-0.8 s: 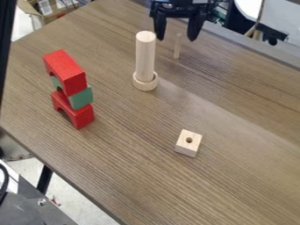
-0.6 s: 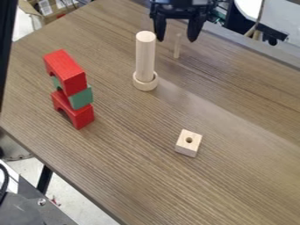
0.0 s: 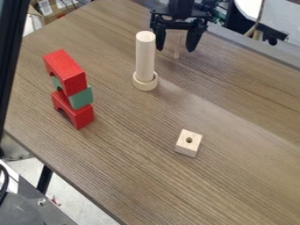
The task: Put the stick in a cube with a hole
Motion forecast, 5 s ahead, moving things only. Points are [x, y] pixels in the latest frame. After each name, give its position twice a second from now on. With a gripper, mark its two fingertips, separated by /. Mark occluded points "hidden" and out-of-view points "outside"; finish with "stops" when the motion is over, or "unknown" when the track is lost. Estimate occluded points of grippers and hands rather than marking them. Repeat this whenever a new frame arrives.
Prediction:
thin wooden stick: [178, 46] [178, 46] [179, 46] [185, 49] [203, 53] [211, 61] [203, 75] [199, 90] [199, 105] [198, 118] [196, 121]
black robot gripper: [159, 50]/[190, 51] [166, 45]/[192, 47] [173, 45]/[188, 45] [182, 47]/[191, 47] [199, 52]/[209, 51] [208, 60]/[218, 60] [201, 73]/[212, 74] [197, 88]/[208, 88] [196, 103]/[207, 103] [195, 116]/[206, 116] [192, 120]/[204, 120]

